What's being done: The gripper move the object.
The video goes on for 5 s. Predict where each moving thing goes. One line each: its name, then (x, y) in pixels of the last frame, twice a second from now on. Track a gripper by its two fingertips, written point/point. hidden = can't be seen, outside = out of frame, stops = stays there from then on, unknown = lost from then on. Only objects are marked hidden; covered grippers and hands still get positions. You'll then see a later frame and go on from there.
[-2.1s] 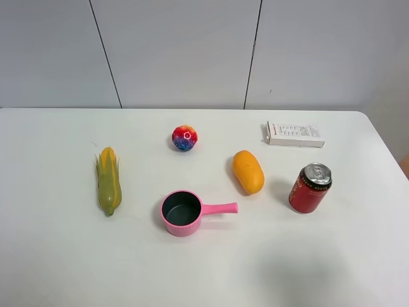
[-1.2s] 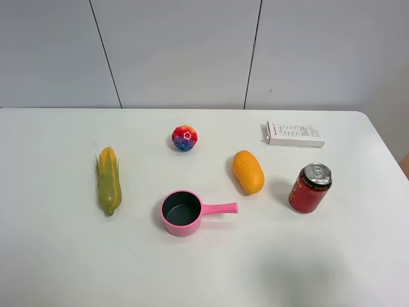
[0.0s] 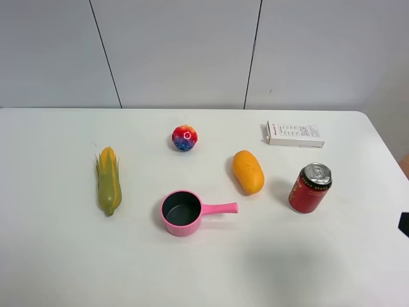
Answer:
orange mango: (248, 171) (248, 171) (248, 171) (248, 171) (248, 171) (248, 171) (248, 171) (248, 171) (250, 167) (261, 156) (305, 125)
black robot gripper: outside outside (339, 95)/(387, 96) (279, 117)/(330, 116) (232, 140)/(280, 133) (233, 153)/(276, 143) (225, 168)/(265, 159) (224, 178)/(264, 168) (230, 175)/(265, 165) (245, 162)/(274, 154) (285, 130)/(321, 123)

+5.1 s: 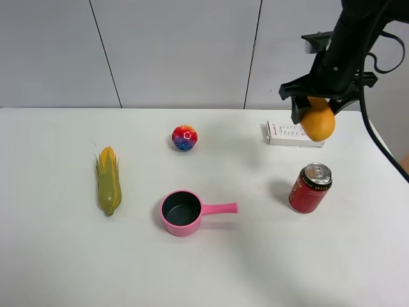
orange mango: (316, 117) (353, 120) (376, 123) (375, 127) (375, 130) (370, 126) (362, 134) (364, 134) stops
black robot gripper: (295, 122)/(332, 115) (334, 125)/(370, 120) (357, 128)/(392, 124) (358, 131)/(391, 128) (359, 135)/(389, 132) (355, 130)/(386, 127) (348, 136)/(376, 133) (347, 137)/(380, 135) (364, 105)/(398, 104) (374, 84)/(408, 83) outside

